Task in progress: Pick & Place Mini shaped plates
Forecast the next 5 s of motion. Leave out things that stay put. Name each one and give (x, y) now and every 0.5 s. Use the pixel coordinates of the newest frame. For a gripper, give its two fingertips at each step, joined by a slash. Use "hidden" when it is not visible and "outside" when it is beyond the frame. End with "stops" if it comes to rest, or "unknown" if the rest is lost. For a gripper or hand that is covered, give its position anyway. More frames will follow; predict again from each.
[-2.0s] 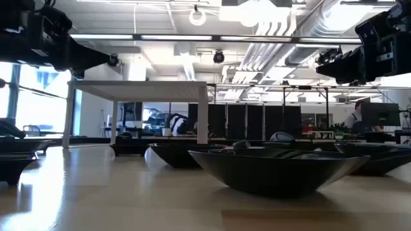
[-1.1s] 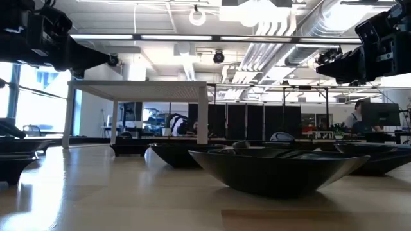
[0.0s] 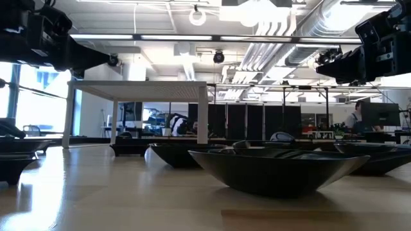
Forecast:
small flat black plate: (277, 145) (277, 145) (277, 145) (277, 145) (277, 145) (277, 145) (277, 145) (277, 145) (272, 137) (245, 95) (219, 63)
robot's right gripper: (317, 72)/(317, 72) (311, 68)/(311, 68) (318, 17)/(318, 17) (302, 38)/(302, 38) (288, 93)/(289, 94) (281, 123)/(285, 125) (277, 139)/(281, 140) (280, 145)/(282, 146) (279, 142)/(279, 142) (268, 97)/(268, 97) (223, 61)/(223, 61)

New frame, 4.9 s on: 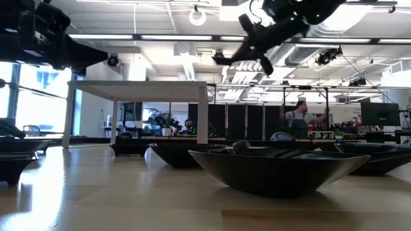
small flat black plate: (223, 61) (202, 70) (184, 74) (184, 77) (185, 80) hidden hidden hidden hidden hidden hidden
robot's left gripper: (108, 61)/(108, 61) (109, 62)/(109, 62) (108, 60)/(108, 60) (108, 61)/(108, 61) (108, 61)/(108, 61) (108, 61)/(108, 61) (108, 61)/(108, 61) (104, 62)/(104, 62) (104, 61)/(104, 61) (105, 67)/(105, 67) (67, 96)/(66, 93)
robot's right gripper: (228, 61)/(228, 61) (211, 70)/(211, 70) (193, 72)/(193, 72) (195, 77)/(195, 77) (192, 80)/(193, 81) (192, 63)/(199, 69) (211, 62)/(212, 63) (212, 57)/(212, 57) (232, 53)/(232, 53) (243, 50)/(243, 50) (242, 49)/(242, 49)

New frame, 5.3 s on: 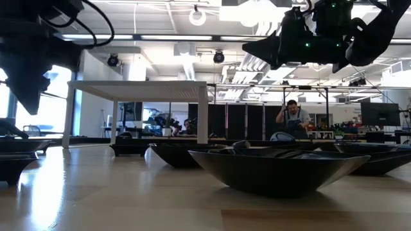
small shallow black dish: (15, 146) (15, 146) (17, 141) (39, 113) (125, 47) (141, 70) (142, 78) stops
robot's left gripper: (33, 114)/(32, 109) (18, 138)/(15, 135) (14, 150)/(11, 149) (52, 98)/(52, 98) (126, 49)/(126, 49) (137, 74)/(137, 74) (135, 79)/(135, 79) (137, 84)/(137, 84) (135, 85)/(137, 83) (141, 73)/(144, 70) (145, 47)/(145, 47)

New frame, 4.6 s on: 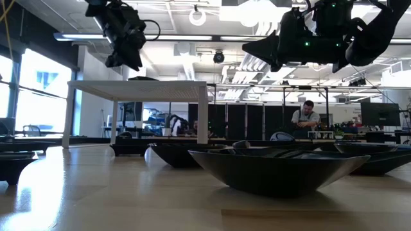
robot's left gripper: (138, 70)/(141, 67) (147, 42)/(147, 42) (143, 56)/(143, 56) (154, 44)/(154, 44) (153, 46)/(153, 46) (152, 53)/(152, 53) (152, 55)/(152, 55) (152, 55)/(152, 55) (152, 59)/(152, 59) stops
robot's right gripper: (242, 48)/(242, 48) (242, 47)/(242, 47) (242, 50)/(242, 50) (259, 104)/(259, 104) (283, 118)/(285, 120) (286, 127)/(291, 131) (294, 142)/(299, 146) (292, 154)/(294, 155) (263, 137)/(263, 137) (257, 133)/(260, 135) (248, 152)/(250, 153)

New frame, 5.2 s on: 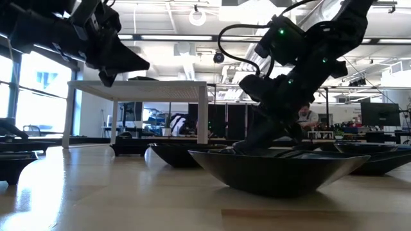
black leaf-shaped mini plate: (235, 153) (227, 95) (206, 48) (188, 31) (187, 26) (187, 28) (184, 26) (173, 29) (149, 36) (123, 49) (111, 68)
robot's left gripper: (149, 66)/(149, 66) (151, 66)/(152, 64) (158, 50)/(161, 36) (167, 44)/(172, 31) (169, 38)/(173, 24) (170, 38)/(174, 23) (170, 34)/(173, 25) (170, 32)/(171, 32) (153, 38)/(153, 38) (106, 45)/(106, 45) (101, 72)/(101, 72)
robot's right gripper: (246, 150)/(246, 150) (227, 91)/(227, 91) (206, 39)/(206, 39) (191, 24)/(191, 24) (190, 22)/(190, 22) (191, 23)/(191, 23) (188, 20)/(188, 20) (189, 22)/(192, 22) (192, 25)/(201, 24) (186, 29)/(187, 29) (181, 30)/(181, 30)

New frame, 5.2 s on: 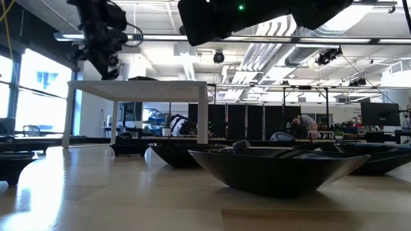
robot's left gripper: (106, 77)/(106, 77) (106, 86)/(106, 86) (106, 81)/(109, 80) (124, 57)/(125, 57) (132, 33)/(132, 33) (127, 49)/(127, 49) stops
robot's right gripper: (181, 31)/(181, 31) (178, 29)/(178, 29) (177, 29)/(177, 29) (178, 30)/(178, 30) (197, 42)/(197, 42) (264, 68)/(266, 68) (257, 118)/(265, 121) (249, 140)/(254, 142) (251, 141)/(254, 142) (243, 146)/(246, 147) (243, 146)/(243, 147)

